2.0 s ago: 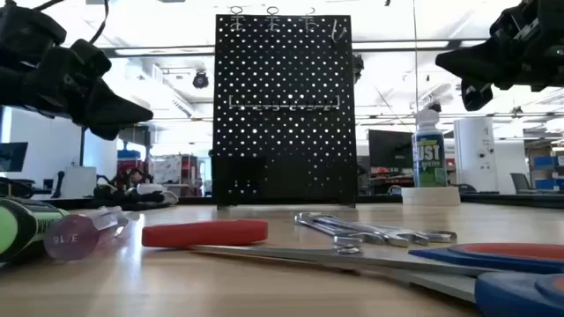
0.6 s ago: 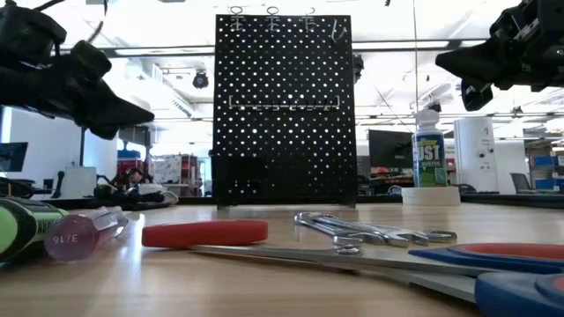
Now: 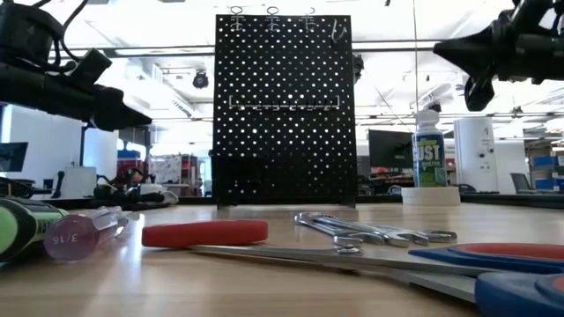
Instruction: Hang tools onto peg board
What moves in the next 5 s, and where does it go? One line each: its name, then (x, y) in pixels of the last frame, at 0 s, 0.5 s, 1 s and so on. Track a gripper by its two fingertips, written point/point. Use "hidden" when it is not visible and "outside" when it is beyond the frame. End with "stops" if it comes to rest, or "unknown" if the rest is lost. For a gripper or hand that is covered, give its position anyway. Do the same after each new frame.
clear and red handled screwdriver: (89, 232) (89, 232) (89, 232) (89, 232) (89, 232) (89, 232) (89, 232) (89, 232) (96, 229) (124, 223) (227, 173)
red handled tool: (205, 233) (205, 233) (205, 233) (205, 233) (205, 233) (205, 233) (205, 233) (205, 233) (212, 233) (247, 230) (249, 230)
robot's left gripper: (150, 120)/(150, 120) (156, 104)/(156, 104) (161, 92)/(161, 92) (168, 86)/(168, 82) (162, 94)/(159, 83) (168, 90)/(159, 80) (161, 126)/(143, 116) (148, 167)/(124, 164) (128, 219)/(101, 222) (131, 253)/(101, 260) (216, 182)/(210, 184)
robot's right gripper: (434, 49)/(434, 49) (424, 81)/(424, 81) (406, 110)/(407, 112) (375, 121)/(377, 130) (361, 131)/(361, 135) (380, 126)/(382, 133) (399, 131)/(398, 138) (404, 128)/(402, 138) stops

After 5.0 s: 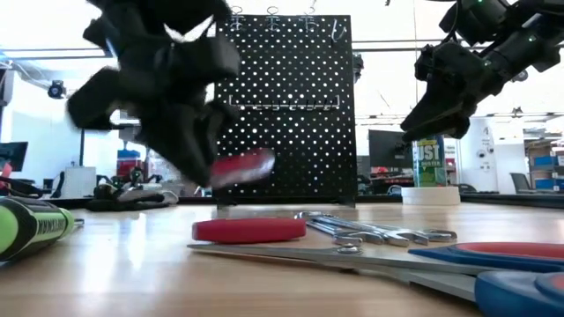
clear and red handled screwdriver: (227, 173) (271, 62) hidden hidden hidden hidden (270, 2) (272, 1) stops
robot's left gripper: (216, 182)/(210, 184) (282, 54)/(284, 51) (277, 7)/(279, 3) outside outside outside outside outside outside outside outside
robot's right gripper: (403, 129)/(404, 140) (417, 150)/(418, 159) (426, 165)/(426, 172) (426, 167)/(426, 172) (406, 148)/(408, 153) (423, 169)/(424, 172) (423, 169)/(424, 172) (420, 166)/(421, 169) (417, 165)/(419, 167) (413, 161)/(415, 163) (413, 161)/(415, 164)

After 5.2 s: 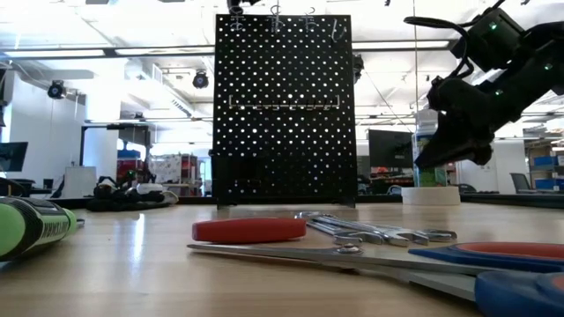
clear and red handled screwdriver: (278, 2) (275, 2) (275, 2) (272, 5) (271, 6) (271, 6) stops
robot's right gripper: (417, 164)/(419, 168) (421, 170)/(423, 173) (421, 170)/(423, 174) (420, 169)/(422, 173) (420, 168)/(422, 173) (412, 159)/(415, 165) (412, 159)/(415, 165) (411, 156)/(414, 163) (412, 156)/(414, 163) (418, 165)/(420, 171) (431, 183)/(433, 187)

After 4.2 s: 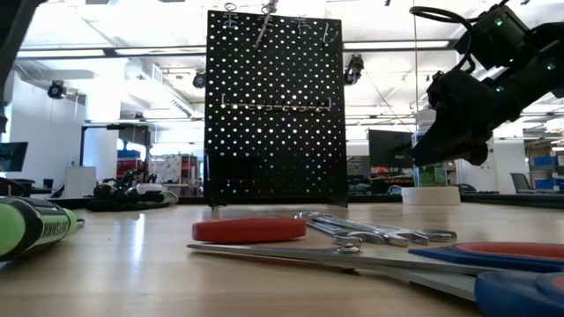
green and black screwdriver: (36, 228) (36, 228) (36, 228) (36, 228) (36, 228) (36, 228) (36, 228) (36, 228) (36, 228) (36, 228) (51, 227)
robot's left gripper: outside outside outside outside outside outside (204, 9)/outside (200, 84)/(203, 69) (157, 124)/(140, 104) (133, 162)/(93, 144) (64, 205)/(2, 196)
robot's right gripper: (412, 156)/(415, 163) (425, 175)/(427, 180) (429, 181)/(432, 186) (429, 181)/(432, 186) (428, 179)/(431, 186) (413, 158)/(415, 166) (402, 83)/(395, 93) (384, 90)/(383, 97) (387, 109)/(387, 115) (390, 113)/(388, 118) (394, 124)/(393, 129)

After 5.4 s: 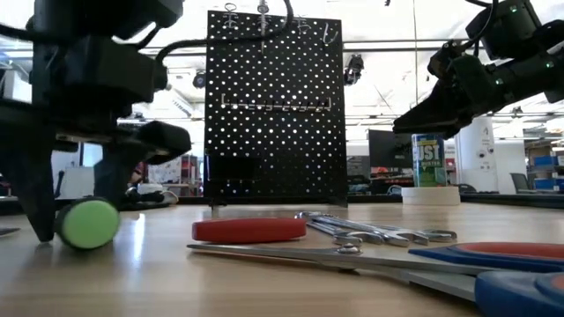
green and black screwdriver: (87, 224) (145, 220) (191, 211) (236, 128) hidden hidden hidden hidden hidden (229, 1) (230, 1)
red handled tool: (249, 230) (271, 227) (291, 217) (290, 217) (284, 220) stops
robot's left gripper: (102, 236)/(48, 242) (143, 229)/(111, 235) (192, 229)/(183, 231) (258, 133)/(255, 132) (266, 19)/(267, 15) outside outside outside outside outside outside
robot's right gripper: (394, 125)/(393, 130) (394, 125)/(393, 130) (394, 125)/(393, 130) (395, 125)/(394, 129) (397, 128)/(396, 131) (398, 130)/(397, 133) (398, 134)/(398, 136) (401, 139)/(400, 141) (400, 140)/(400, 142) (408, 154)/(408, 155) (408, 153)/(408, 154)

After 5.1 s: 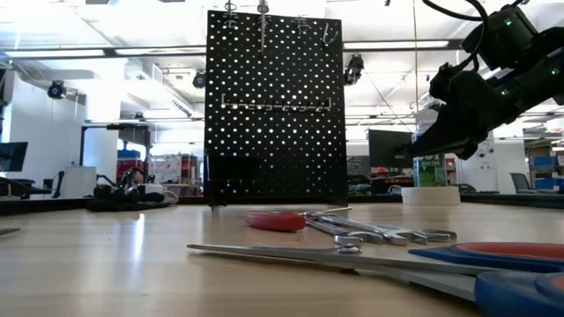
robot's right gripper: (408, 153)/(408, 154) (407, 152)/(407, 153) (405, 150)/(406, 151) (405, 149)/(406, 152) (401, 139)/(401, 146) stops

